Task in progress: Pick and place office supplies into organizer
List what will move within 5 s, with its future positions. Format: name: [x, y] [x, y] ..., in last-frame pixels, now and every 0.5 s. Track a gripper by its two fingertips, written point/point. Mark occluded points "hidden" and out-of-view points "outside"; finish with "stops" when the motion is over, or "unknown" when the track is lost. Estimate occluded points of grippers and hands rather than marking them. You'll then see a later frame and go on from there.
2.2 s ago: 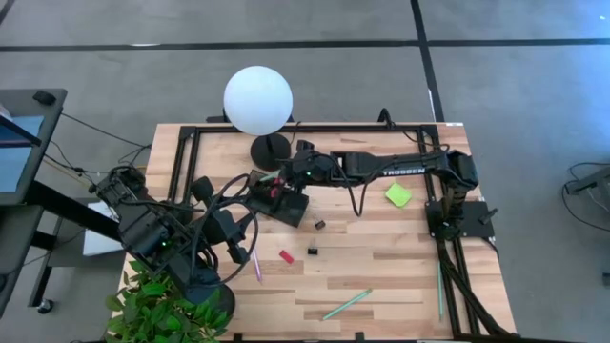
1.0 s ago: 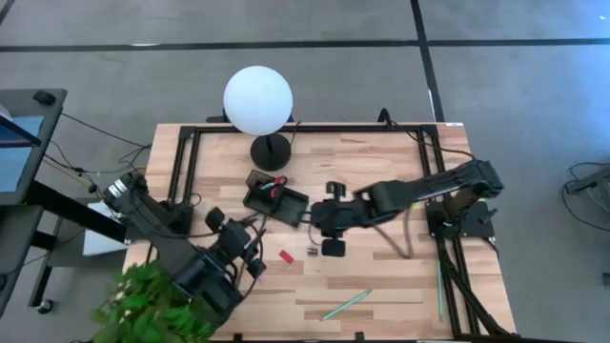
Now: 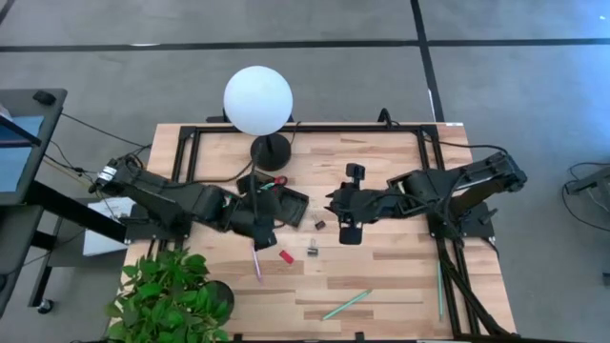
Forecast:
purple pen: [256, 263] [256, 263] [256, 263] [256, 263] [256, 263] [261, 263] [265, 262] [267, 260] [270, 257] [274, 254] [270, 247]
robot's left gripper: [275, 203]/[278, 213] [287, 221]/[286, 231] [271, 231]/[270, 240] [257, 231]/[253, 240] [258, 237]/[252, 245] [257, 243]/[251, 251] [266, 248]/[259, 254] [269, 249]/[262, 256] [267, 253]/[263, 258] [272, 254]/[272, 255] [274, 248]/[274, 249]
robot's right gripper: [325, 206]/[326, 197] [328, 209]/[329, 200] [331, 221]/[332, 212] [328, 222]/[329, 213] [320, 226]/[321, 218] [319, 214]/[321, 205] [321, 214]/[322, 205] [321, 214]/[323, 205] [323, 213]/[324, 205] stops

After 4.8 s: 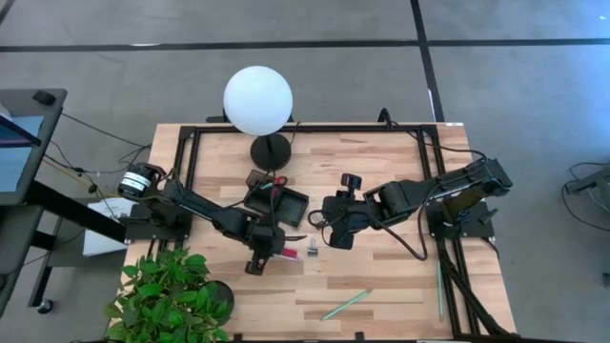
purple pen: [277, 254] [259, 235] hidden hidden [213, 148] stops
robot's left gripper: [274, 254]/[274, 255] [258, 232]/[258, 233] [240, 184]/[240, 184] [241, 169]/[241, 169] [242, 171]/[242, 171] [242, 178]/[242, 178] [229, 160]/[229, 160] [227, 144]/[227, 144] [223, 141]/[223, 141] [222, 137]/[225, 139] [217, 134]/[224, 137]
robot's right gripper: [326, 213]/[328, 205] [328, 213]/[329, 205] [328, 213]/[329, 205] [332, 212]/[333, 204] [337, 218]/[338, 211] [346, 229]/[350, 222] [361, 214]/[366, 208] [368, 197]/[373, 192] [365, 178]/[370, 173] [353, 186]/[357, 180] [350, 186]/[355, 181]

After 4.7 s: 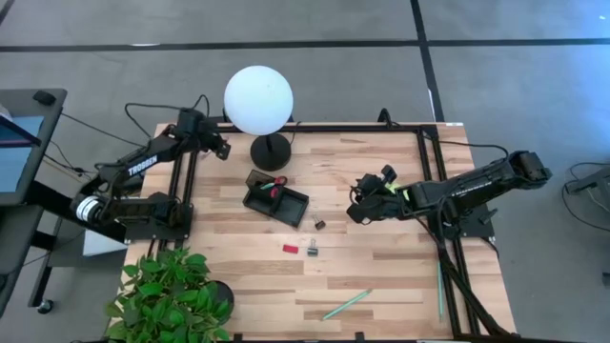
purple pen: [213, 149] [215, 148] [215, 148] [215, 148] [215, 148] [215, 148] [215, 148] [215, 148] [215, 148] [225, 153] [228, 157]
green potted plant: [171, 300] [182, 288] [186, 294] [187, 297] [185, 295] stops
robot's left gripper: [220, 137]/[226, 140] [215, 141]/[221, 144] [218, 142]/[223, 145] [217, 139]/[222, 142] [218, 138]/[223, 140] [225, 142]/[230, 144] [229, 141]/[231, 143] [216, 139]/[222, 144] [217, 143]/[222, 146] [231, 148]/[232, 149] [230, 155]/[231, 156]

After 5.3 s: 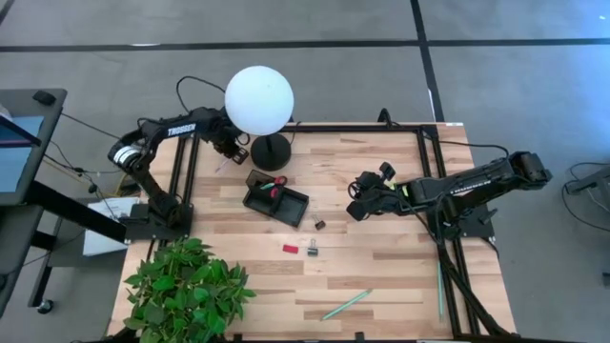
purple pen: [229, 159] [227, 160] [246, 161] [253, 169] [260, 178] [264, 184] stops
robot's left gripper: [232, 155]/[233, 156] [225, 155]/[227, 156] [247, 159]/[248, 160] [258, 159]/[259, 161] [265, 170]/[266, 171] [266, 171]/[269, 177] [252, 151]/[256, 159] [236, 172]/[235, 181] [227, 185]/[225, 196] stops
robot's right gripper: [350, 185]/[354, 179] [350, 185]/[354, 179] [348, 185]/[353, 179] [348, 185]/[353, 179] [348, 185]/[353, 179] [348, 189]/[352, 183] [356, 259]/[354, 252] [373, 282]/[371, 276] [372, 285]/[370, 279] [370, 291]/[367, 286] [371, 296]/[369, 291]

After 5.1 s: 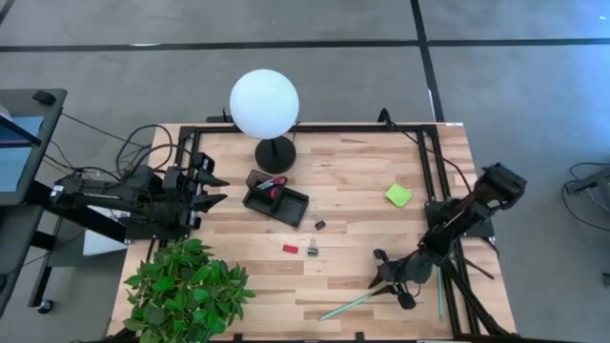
mint green pen: [346, 307] [346, 307] [346, 306] [342, 306] [339, 305] [328, 276] [324, 269] stops
robot's left gripper: [229, 184]/[227, 195] [230, 185]/[228, 195] [232, 185]/[230, 196] [235, 185]/[233, 195] [235, 185]/[233, 195] [235, 185]/[233, 195] [238, 188]/[236, 198] [242, 193]/[240, 203] stops
robot's right gripper: [371, 296]/[368, 290] [369, 301]/[366, 295] [369, 297]/[367, 292] [359, 294]/[358, 290] [358, 294]/[357, 293] [346, 274]/[346, 273] [320, 243]/[320, 243] [331, 277]/[330, 272] [329, 272]/[330, 267] [334, 274]/[335, 270] [335, 275]/[336, 271]

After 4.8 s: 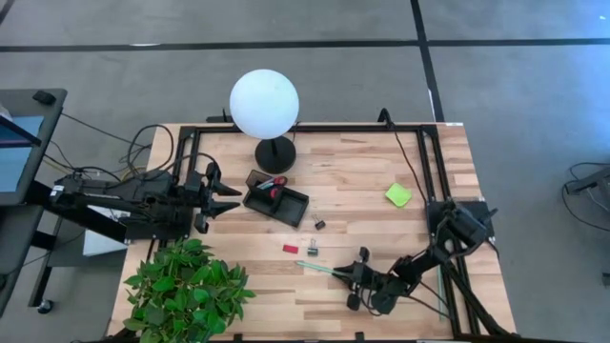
mint green pen: [320, 269] [320, 269] [320, 267] [306, 234] [288, 180] [274, 177] hidden hidden [270, 185] stops
metal binder clip: [313, 250] [313, 250] [313, 250] [315, 233] stops
robot's right gripper: [336, 276]/[337, 272] [333, 270]/[334, 266] [333, 267]/[333, 265] [319, 241]/[319, 240] [308, 184]/[308, 183] [284, 173]/[284, 173] [269, 172]/[269, 172] [263, 172]/[264, 168] [282, 183]/[283, 176] [333, 179]/[336, 171] [387, 254]/[393, 249]

